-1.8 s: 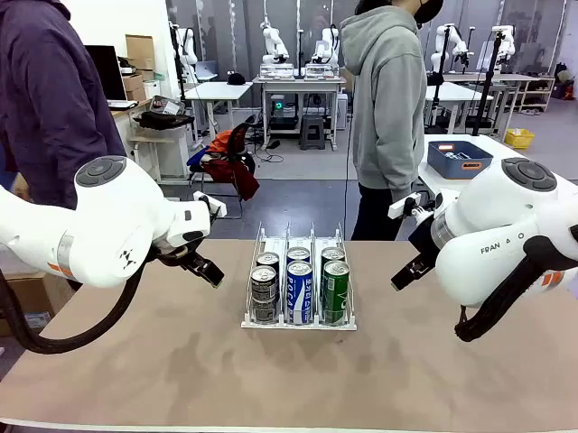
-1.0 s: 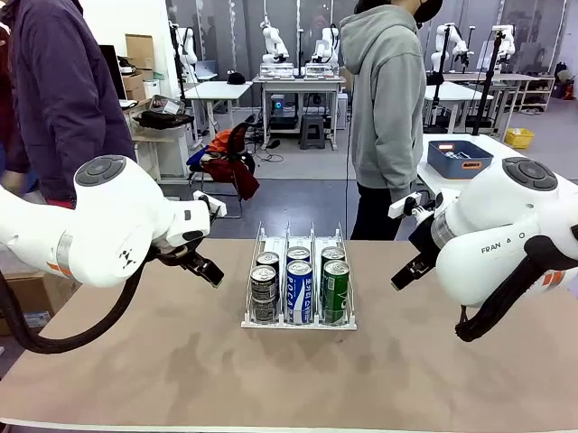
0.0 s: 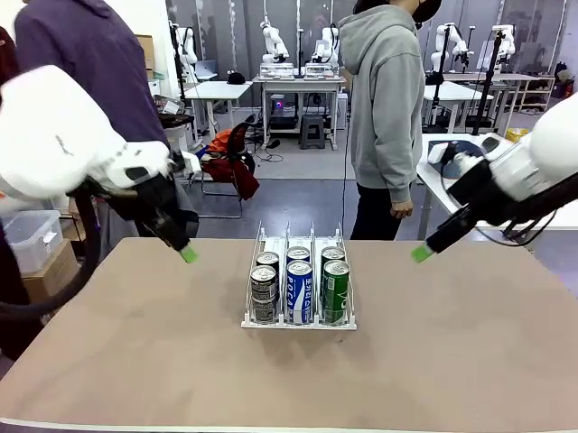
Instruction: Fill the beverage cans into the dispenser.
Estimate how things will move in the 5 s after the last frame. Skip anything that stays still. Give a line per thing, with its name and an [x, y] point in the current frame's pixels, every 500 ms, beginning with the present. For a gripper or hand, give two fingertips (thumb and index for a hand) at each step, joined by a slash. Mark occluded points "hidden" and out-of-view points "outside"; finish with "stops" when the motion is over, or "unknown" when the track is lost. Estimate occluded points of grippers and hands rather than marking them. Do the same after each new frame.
brown cardboard box: [33, 289] [33, 289] [33, 289] [33, 289] [33, 289] [35, 288] [48, 287] [61, 285] [69, 284] [74, 277] [85, 261]
clear plastic storage bin: [20, 243] [20, 243] [20, 243] [20, 243] [20, 243] [24, 242] [46, 239] [68, 236] [82, 233] [86, 226] [95, 216]
watch-wearing hand of person in purple jacket: outside outside outside [136, 191]/[129, 197] [115, 221]/[108, 228] [98, 245]/[90, 253] outside outside outside [92, 272]/[83, 277] [101, 257]/[93, 263]
robot's left gripper: [192, 262]/[174, 246] [180, 222]/[163, 213] [182, 221]/[164, 211] [178, 151]/[159, 146] [154, 93]/[144, 87] [152, 91]/[147, 82] [150, 89]/[144, 80] [150, 89]/[144, 80] [150, 85]/[144, 76] [152, 66]/[145, 60] [152, 67]/[145, 60]
robot's right gripper: [430, 243]/[413, 257] [469, 211]/[453, 219] [463, 214]/[447, 224] [486, 147]/[472, 158] [525, 84]/[513, 92] [538, 58]/[524, 64] [539, 56]/[525, 62] [539, 56]/[525, 62] [539, 55]/[525, 62] [535, 49]/[521, 54] [534, 49]/[520, 54]

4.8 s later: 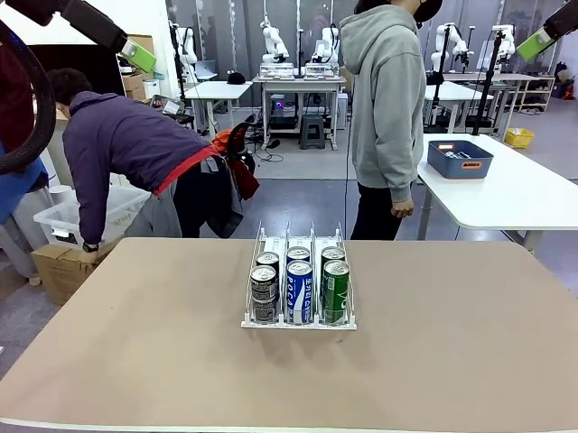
blue Pocari Sweat can: [456, 156] [456, 156] hidden hidden hidden hidden [428, 140] [389, 150] [344, 159] hidden [308, 161]
blue plastic basket: [460, 159] [460, 159] [459, 158] [457, 152] [451, 139] [444, 134] [427, 143] [393, 155] [347, 163] [302, 164] [313, 167]
green beverage can: [464, 157] [464, 157] hidden hidden hidden hidden [438, 141] [421, 149] hidden hidden hidden
brown cardboard box: [79, 267] [92, 253] [123, 230] [129, 225] stops
clear plastic storage bin: [90, 219] [102, 211] [120, 190] [125, 186] [125, 185] [126, 185] hidden [126, 185] stops
hand of person in grey hoodie on the left: [412, 214]/[406, 216] [414, 205]/[406, 210] [475, 157]/[474, 165] [474, 152]/[469, 160] [463, 138]/[459, 146] [448, 130]/[445, 140] [419, 138]/[415, 148] [365, 147]/[362, 158] [298, 147]/[295, 160] [256, 144]/[246, 154] [265, 151]/[258, 161]
hand of person in grey hoodie on the right: outside outside outside outside outside [436, 117]/[442, 119] [430, 125]/[436, 127] [412, 136]/[421, 138] [385, 143]/[399, 147] [348, 148]/[358, 161] [358, 147]/[369, 171]
watch-wearing hand of person in purple jacket: [96, 260]/[87, 266] [110, 252]/[103, 257] outside [126, 222]/[122, 227] [104, 220]/[98, 225] [95, 221]/[87, 226] [103, 222]/[93, 226] [98, 211]/[88, 215] [83, 189]/[74, 192] [83, 161]/[74, 161] [70, 177]/[61, 179]

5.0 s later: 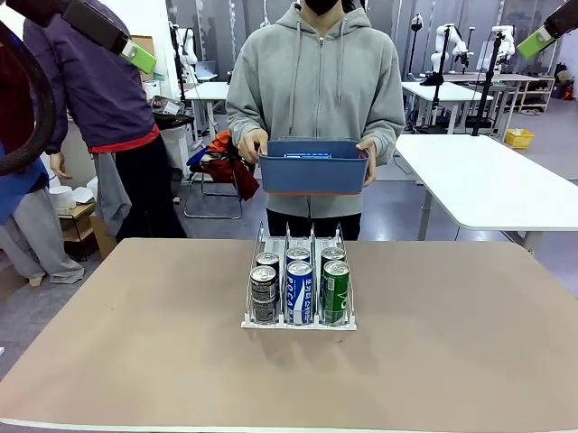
blue Pocari Sweat can: [308, 161] [306, 161] [308, 159] [309, 156] [311, 148] [313, 130] [301, 108] [245, 90] [193, 99] [191, 107] [196, 111]
blue plastic basket: [313, 167] [312, 167] [315, 165] [318, 163] [319, 159] [323, 157] [325, 157] [324, 156] [320, 157] [318, 161] [319, 162]
hand of person in grey hoodie on the left: [265, 151]/[258, 161] [264, 152]/[258, 162] [284, 148]/[283, 156] [301, 143]/[303, 151] [302, 139]/[301, 148] [304, 128]/[309, 135] [292, 110]/[301, 117] [249, 93]/[240, 102] [215, 99]/[182, 113] [212, 105]/[180, 121] [217, 107]/[186, 125]
hand of person in grey hoodie on the right: [358, 147]/[369, 171] [357, 143]/[368, 169] [360, 140]/[371, 165] [363, 138]/[373, 162] [365, 136]/[375, 159] [368, 133]/[378, 156] [370, 133]/[381, 157] [368, 133]/[379, 156] [363, 134]/[375, 156] [362, 136]/[375, 160] [362, 142]/[376, 165]
watch-wearing hand of person in purple jacket: [70, 177]/[61, 179] [105, 160]/[97, 161] [127, 149]/[119, 150] [145, 140]/[137, 142] [145, 139]/[136, 141] [143, 137]/[136, 139] [146, 137]/[139, 139] [152, 151]/[144, 154] [150, 167]/[143, 171] [146, 169]/[138, 171] [143, 160]/[136, 162]

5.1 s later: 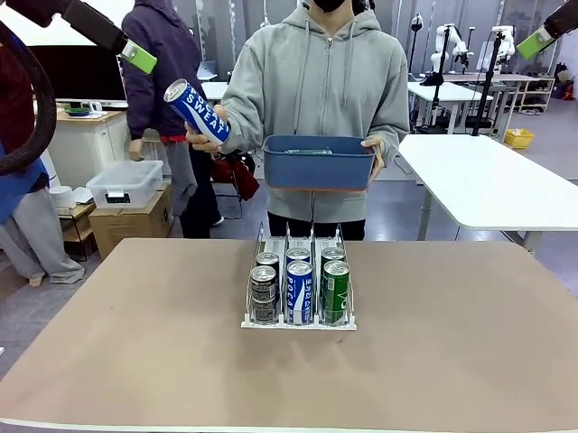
hand of person in grey hoodie on the left: [219, 107]/[187, 125] [220, 109]/[188, 129] [217, 111]/[185, 132] [217, 111]/[185, 132] [217, 112]/[184, 132] [215, 111]/[181, 131] [213, 110]/[179, 130] stops
watch-wearing hand of person in purple jacket: [143, 159]/[135, 161] [167, 132]/[159, 135] [160, 136]/[152, 139] [155, 130]/[148, 133] [151, 124]/[144, 127] outside outside outside outside [181, 193]/[187, 197] [142, 235]/[148, 240]
bare-wristed hand of person in purple jacket: outside outside outside outside outside outside outside outside [141, 157]/[138, 162] [121, 168]/[118, 173] outside
robot's left gripper: [151, 67]/[145, 60] [151, 67]/[145, 60] [160, 74]/[150, 62] [174, 90]/[160, 72] [177, 103]/[163, 86] [182, 112]/[167, 95] [189, 114]/[173, 98] [191, 114]/[174, 98] [185, 108]/[182, 106] [184, 114]/[173, 104] [184, 115]/[175, 106]

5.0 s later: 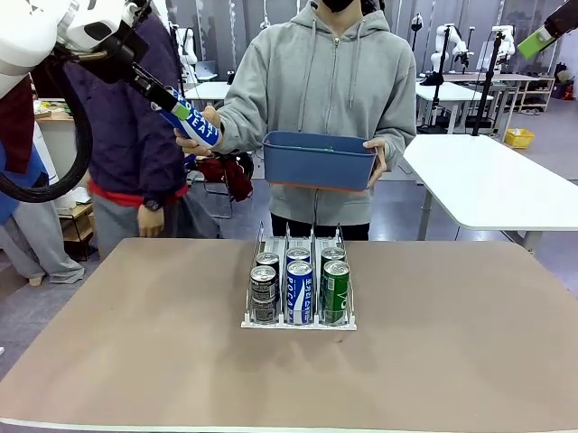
blue Pocari Sweat can: [189, 117] [191, 120] [191, 120] [191, 122] [191, 122] [191, 123] [198, 156] [206, 189] [213, 212] [220, 235] [256, 267]
hand of person in grey hoodie on the left: [209, 108]/[175, 131] [211, 110]/[179, 134] [210, 110]/[179, 134] [213, 95]/[157, 136] [235, 112]/[205, 148] [256, 130]/[254, 159] [262, 129]/[260, 158] [267, 127]/[266, 157] stops
watch-wearing hand of person in purple jacket: [142, 235]/[148, 240] [58, 271]/[69, 278] [20, 308]/[7, 316] [9, 303]/[2, 310] [31, 294]/[21, 302] [52, 284]/[41, 293] [50, 280]/[39, 289] [48, 276]/[38, 284] stops
robot's left gripper: [184, 115]/[175, 106] [187, 116]/[176, 106] [187, 116]/[176, 106] [187, 117]/[176, 107] [188, 118]/[176, 107] [188, 119]/[177, 109] [192, 151]/[181, 138] [202, 184]/[193, 169] [204, 186]/[194, 171] [222, 239]/[207, 219] [259, 267]/[245, 245]

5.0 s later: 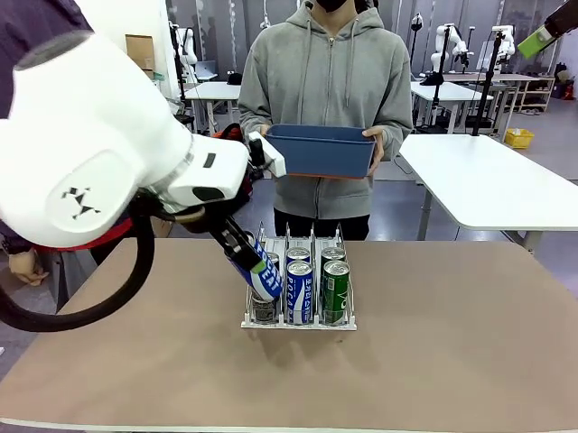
blue Pocari Sweat can: [256, 267] [257, 266] [266, 272] [276, 280] [287, 289] [289, 292] [288, 294] [288, 295] [294, 288] [299, 285] [300, 281]
blue Pocari Sweat can: [299, 292] [299, 292] [299, 292] [299, 292] [299, 292] [299, 292] [299, 292] [300, 291] [304, 287] [304, 281] [303, 275]
blue Pocari Sweat can: [298, 275] [298, 275] [298, 275] [298, 275] [298, 275] [298, 275] [298, 275] [298, 274] [299, 270] [299, 265] [299, 261]
robot's left gripper: [259, 267]/[245, 245] [259, 265]/[245, 244] [283, 290]/[269, 266] [287, 294]/[274, 272] [296, 291]/[283, 269] [296, 292]/[283, 270] [295, 297]/[282, 276] [293, 295]/[281, 274] [302, 289]/[290, 269] [305, 283]/[292, 264] [306, 278]/[292, 260]

